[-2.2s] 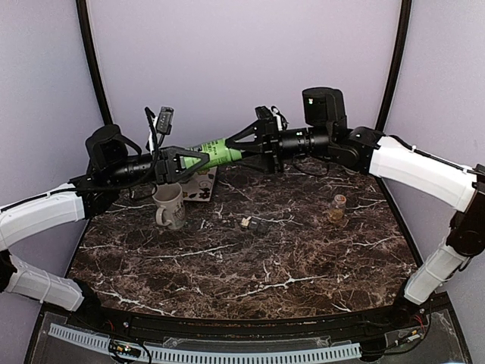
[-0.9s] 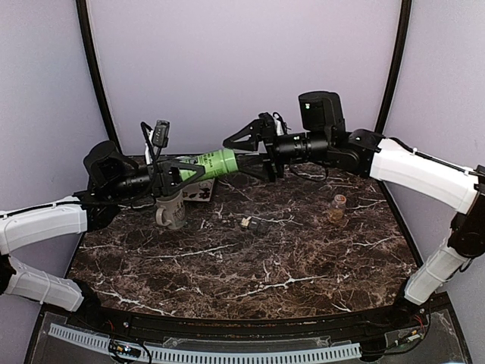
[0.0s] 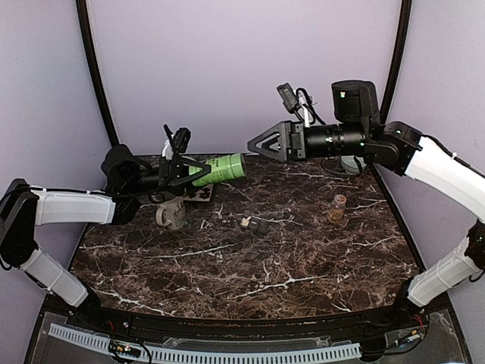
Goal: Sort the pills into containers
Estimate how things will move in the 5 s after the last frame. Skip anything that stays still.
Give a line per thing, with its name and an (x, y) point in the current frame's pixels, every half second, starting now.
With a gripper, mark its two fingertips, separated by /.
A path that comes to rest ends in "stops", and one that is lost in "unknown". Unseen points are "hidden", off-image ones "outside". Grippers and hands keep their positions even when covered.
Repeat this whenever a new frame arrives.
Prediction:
green pill bottle: (217, 169) (218, 163) (219, 165) (218, 163) (217, 160) (214, 154) (211, 151) (216, 155) stops
robot's left gripper: (215, 175)/(209, 169) (217, 170)/(207, 161) (219, 172)/(208, 162) (220, 172)/(209, 162) (218, 168)/(207, 159) (213, 159)/(206, 155) (206, 154)/(205, 156) (212, 157)/(210, 159) (220, 165)/(215, 158) (220, 161)/(210, 151) (219, 164)/(209, 154)
robot's right gripper: (249, 146)/(262, 148) (245, 176)/(258, 163) (237, 172)/(250, 157) (236, 173)/(244, 163) (231, 167)/(241, 162) (228, 150)/(237, 159) (225, 142)/(231, 159) (229, 127)/(239, 152) (248, 135)/(260, 142) (245, 159)/(258, 154) (232, 161)/(245, 153)

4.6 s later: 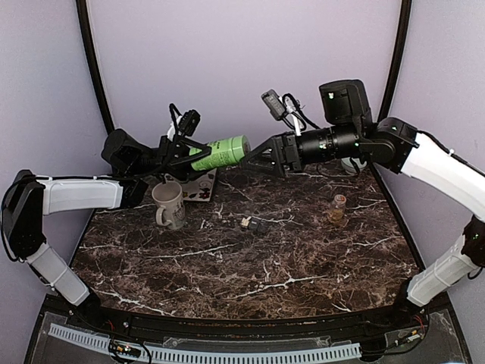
green pill bottle: (220, 153) (220, 156) (220, 156) (216, 154) (212, 153) (217, 154) (224, 161) (225, 160) (226, 162) (224, 155) (221, 151)
robot's left gripper: (219, 161)/(209, 151) (220, 165)/(209, 155) (220, 165)/(210, 157) (214, 156)/(209, 155) (208, 154)/(207, 159) (213, 154)/(211, 157) (222, 165)/(218, 161) (226, 165)/(218, 157) (227, 169)/(218, 160) (227, 164)/(219, 158) (214, 147)/(213, 151)
robot's right gripper: (241, 163)/(254, 156) (230, 161)/(242, 153) (230, 158)/(241, 156) (228, 146)/(235, 157) (226, 143)/(230, 160) (230, 134)/(240, 155) (246, 136)/(258, 143) (244, 160)/(260, 156) (240, 161)/(250, 157) (241, 155)/(250, 156) (235, 137)/(238, 152)

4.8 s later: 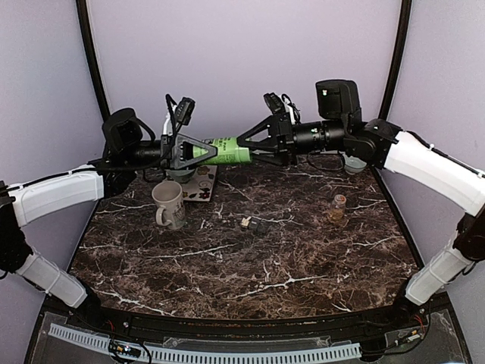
green pill bottle: (222, 151) (219, 152) (216, 153) (220, 161) (243, 170) (276, 179) (301, 183) (321, 182) (333, 184) stops
robot's left gripper: (221, 153)/(216, 152) (207, 146)/(210, 156) (207, 149)/(211, 160) (203, 146)/(212, 158) (194, 138)/(206, 147) (189, 141)/(201, 150) (187, 150)/(199, 159) (189, 155)/(200, 164) (189, 157)/(200, 166) (191, 158)/(202, 168) (193, 164)/(205, 173)
robot's right gripper: (239, 143)/(245, 153) (232, 137)/(235, 154) (232, 139)/(236, 155) (234, 146)/(240, 161) (252, 157)/(261, 168) (285, 165)/(297, 172) (302, 176)/(315, 179) (324, 171)/(337, 173) (330, 177)/(343, 178) (327, 178)/(344, 179) (326, 167)/(344, 169)

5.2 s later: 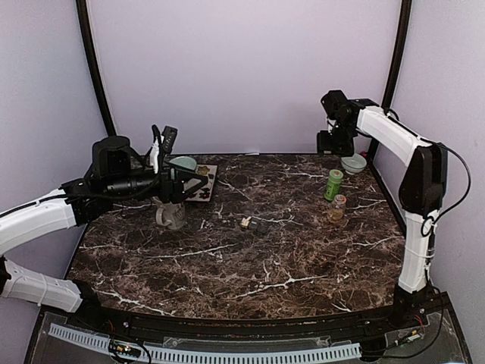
robot's left gripper: (195, 173)/(207, 180) (207, 216)/(220, 221) (216, 238)/(229, 241) (226, 233)/(239, 235) (227, 232)/(241, 234) (227, 227)/(241, 229) stops
robot's right gripper: (320, 154)/(339, 155) (273, 162)/(285, 160) (261, 189)/(265, 188) (253, 200)/(257, 200) (251, 209)/(255, 208) (252, 213)/(256, 212) (250, 214)/(256, 213) (251, 207)/(257, 206) (259, 212)/(265, 211) (263, 217)/(268, 216) (263, 221)/(268, 220)

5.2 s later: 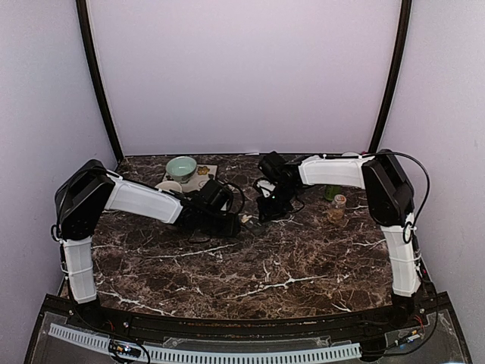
robot's right gripper: (260, 221)/(266, 220) (263, 215)/(268, 214) (258, 203)/(263, 203) (253, 206)/(259, 205) (249, 208)/(254, 208) (247, 210)/(253, 209) (247, 213)/(253, 213) (247, 215)/(253, 214) (245, 217)/(253, 216) stops

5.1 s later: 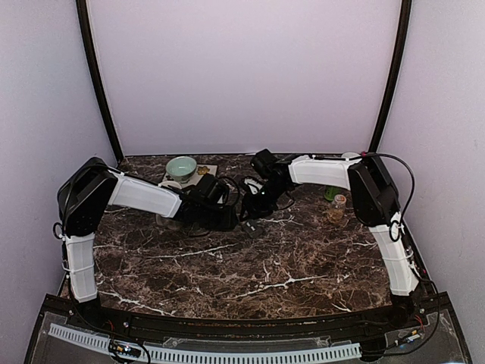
small dark pill organizer: (251, 227) (252, 227) (252, 227) (260, 230) (253, 215) (247, 206) (244, 208) (242, 211) stops
robot's left gripper: (222, 222)/(236, 222) (222, 222)/(236, 222) (222, 222)/(236, 222) (221, 224)/(235, 224) (220, 230)/(234, 229) (219, 221)/(233, 220) (219, 208)/(233, 207) (218, 205)/(232, 204) (216, 206)/(230, 204) (212, 209)/(226, 206) (209, 212)/(225, 205)
robot's right gripper: (242, 220)/(251, 220) (244, 222)/(252, 221) (246, 221)/(252, 221) (251, 223)/(256, 225) (244, 210)/(247, 216) (240, 194)/(240, 201) (233, 196)/(233, 204) stops

